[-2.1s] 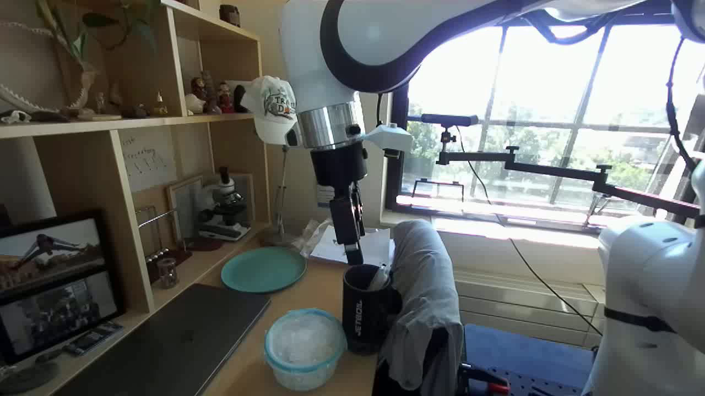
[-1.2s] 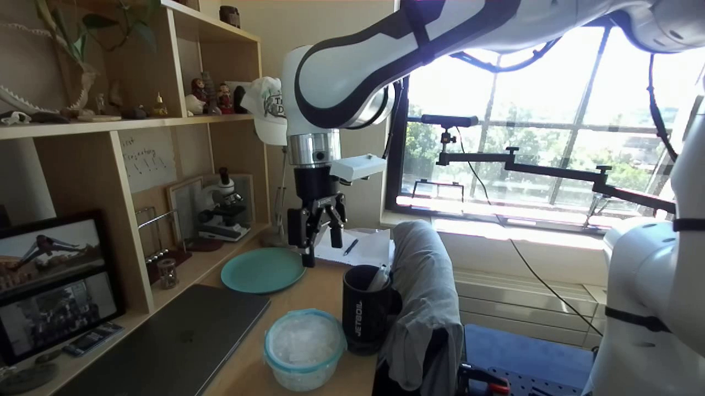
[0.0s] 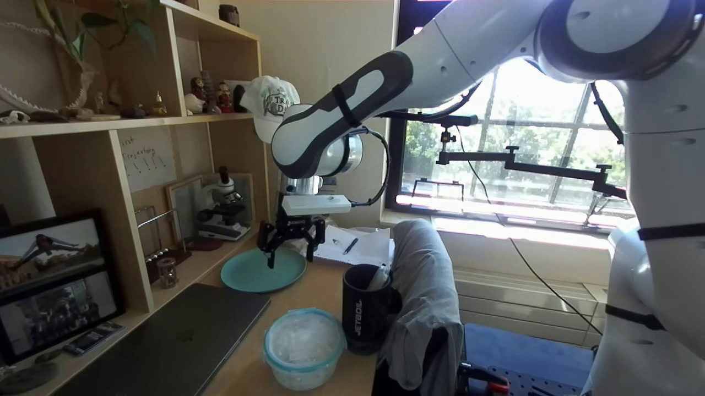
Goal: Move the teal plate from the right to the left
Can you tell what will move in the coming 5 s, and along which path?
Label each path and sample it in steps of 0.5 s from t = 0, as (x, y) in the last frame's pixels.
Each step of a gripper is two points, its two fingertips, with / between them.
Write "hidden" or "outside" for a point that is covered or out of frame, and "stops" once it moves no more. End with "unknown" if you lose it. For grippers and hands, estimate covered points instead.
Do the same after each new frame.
teal plate: (263, 270) (263, 270) (263, 270) (263, 270) (263, 272) (260, 271) (251, 276) (241, 283) (231, 289) (232, 289) (236, 283)
gripper: (308, 261)/(273, 267) (301, 269)/(268, 272) (302, 277)/(272, 277) (305, 288)/(280, 287) (296, 287)/(287, 286) (296, 284)/(292, 284) (283, 269)/(282, 269) (278, 259)/(269, 257) (297, 281)/(272, 277) (296, 290)/(272, 286) (286, 289)/(279, 287)

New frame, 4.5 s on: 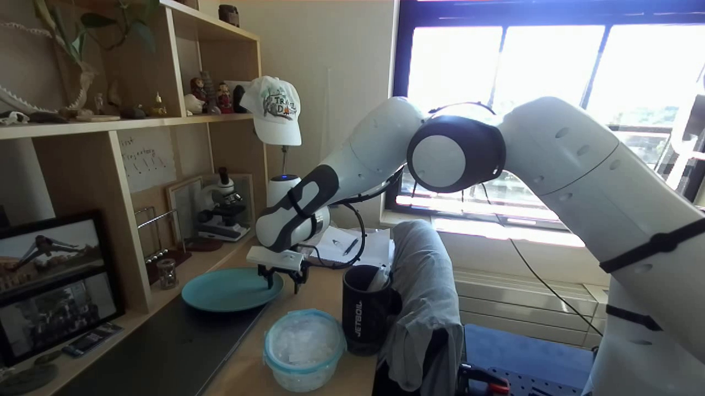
teal plate: (231, 289) (236, 284) (237, 278) (230, 272) (206, 252) (195, 279) (189, 309) (191, 356) (197, 368) (198, 366) (202, 376)
gripper: (296, 290)/(272, 286) (287, 289)/(278, 287) (286, 287)/(284, 287) (276, 272)/(274, 271) (260, 255)/(257, 254) (260, 267)/(257, 266) (268, 281)/(264, 281) (272, 314)/(268, 315) (274, 327)/(270, 328) (276, 324)/(272, 325) (276, 332)/(272, 333)

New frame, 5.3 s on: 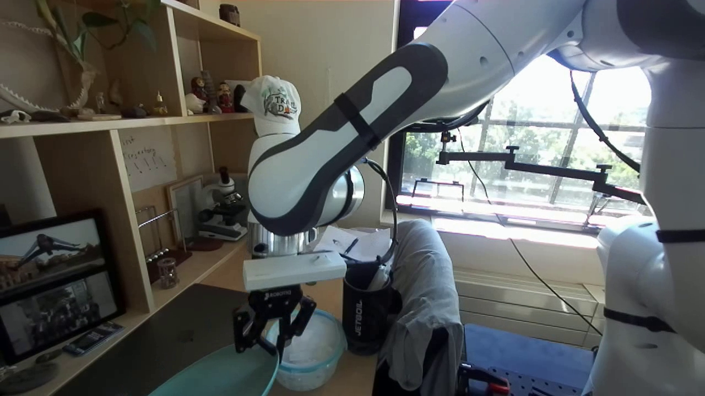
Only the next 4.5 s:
teal plate: (209, 390) (216, 394) (226, 394) (262, 394) hidden hidden hidden hidden hidden (282, 395)
gripper: (277, 359)/(273, 361) outside outside outside outside outside outside outside outside (290, 382)/(225, 380)

